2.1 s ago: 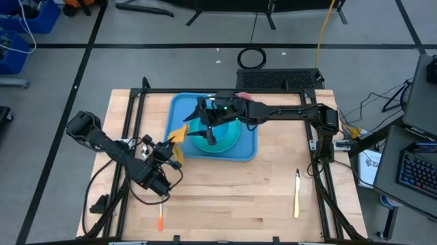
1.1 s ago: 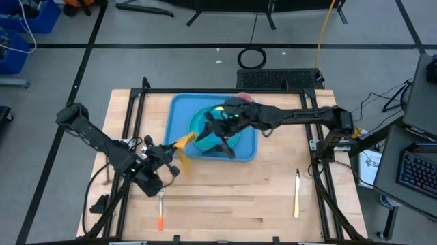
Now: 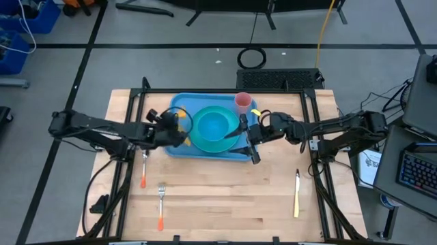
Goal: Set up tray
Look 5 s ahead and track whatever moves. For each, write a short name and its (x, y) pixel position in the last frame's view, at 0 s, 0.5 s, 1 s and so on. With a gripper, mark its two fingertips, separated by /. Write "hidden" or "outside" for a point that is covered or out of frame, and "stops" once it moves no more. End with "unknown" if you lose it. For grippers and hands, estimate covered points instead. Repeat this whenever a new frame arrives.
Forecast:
robot's left gripper: (177, 115)/(177, 116) (171, 116)/(171, 116) (177, 114)/(177, 114) (184, 112)/(184, 112) (184, 110)/(186, 112) (179, 110)/(182, 113) (175, 120)/(179, 123) (181, 119)/(182, 119) (182, 121)/(182, 121) (177, 119)/(177, 119) (179, 118)/(179, 118)

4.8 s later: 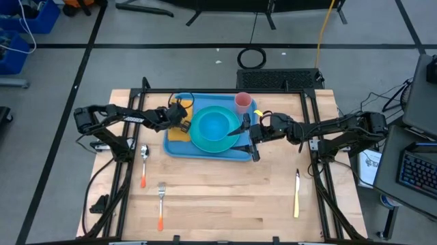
robot's left gripper: (179, 118)/(179, 118) (179, 116)/(179, 116) (177, 124)/(177, 124) (181, 132)/(181, 132) (179, 135)/(179, 136) (177, 137)/(178, 137) (179, 126)/(180, 127) (181, 133)/(181, 133) (183, 134)/(183, 134) (186, 132)/(186, 132) (187, 131)/(188, 131)

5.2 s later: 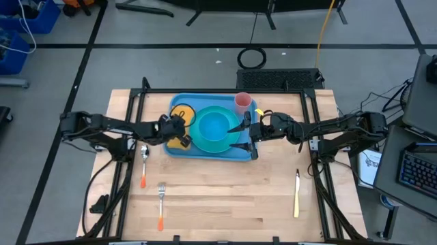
robot's left gripper: (185, 126)/(186, 127) (185, 130)/(185, 130) (182, 133)/(182, 134) (184, 138)/(184, 139) (184, 141)/(185, 142) (184, 147)/(185, 148) (185, 153)/(186, 154) (186, 153)/(186, 154) (189, 160)/(189, 161) (185, 169)/(186, 170) (181, 179)/(181, 179)
robot's right gripper: (229, 143)/(227, 131) (228, 144)/(227, 132) (228, 156)/(227, 143) (246, 156)/(246, 155) (274, 149)/(274, 149) (288, 151)/(288, 151) (285, 152)/(285, 152) (286, 158)/(286, 158) stops

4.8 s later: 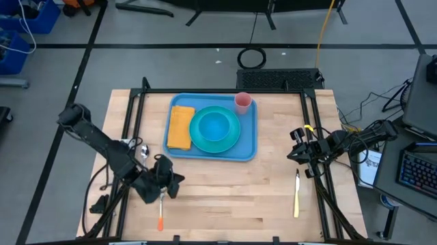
fork with orange handle: (161, 207) (161, 207) (161, 207) (161, 207) (161, 207) (161, 207) (162, 207) (163, 206) (165, 205) (168, 198) (171, 184)
robot's left gripper: (185, 178)/(185, 178) (168, 188)/(168, 188) (159, 200)/(159, 200) (156, 203)/(164, 205) (156, 203)/(164, 205) (157, 203)/(164, 204) (158, 204)/(164, 205) (162, 204)/(163, 205) (165, 203)/(165, 203) (167, 199)/(167, 199) (169, 184)/(169, 184)

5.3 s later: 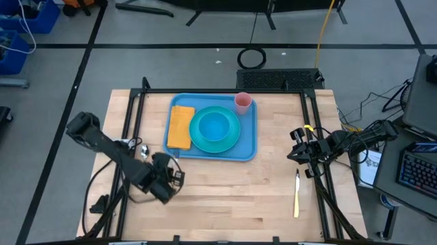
fork with orange handle: (171, 171) (171, 148) (171, 125) (172, 123) (172, 122) (172, 120) (173, 122) (173, 126) stops
robot's left gripper: (171, 170)/(171, 170) (171, 145)/(171, 145) (173, 125)/(173, 125) (170, 112)/(170, 112) (172, 116)/(173, 116) (173, 121)/(173, 121) (174, 122)/(175, 122) (174, 126)/(174, 126) stops

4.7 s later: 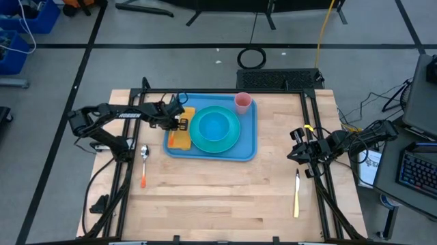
robot's left gripper: (174, 127)/(176, 127) (175, 128)/(177, 128) (175, 128)/(177, 128) (175, 128)/(177, 128) (173, 128)/(180, 129) (174, 130)/(180, 131) (173, 128)/(179, 129) (168, 134)/(175, 135) (165, 138)/(172, 139) (158, 147)/(165, 149) (153, 156)/(160, 157)

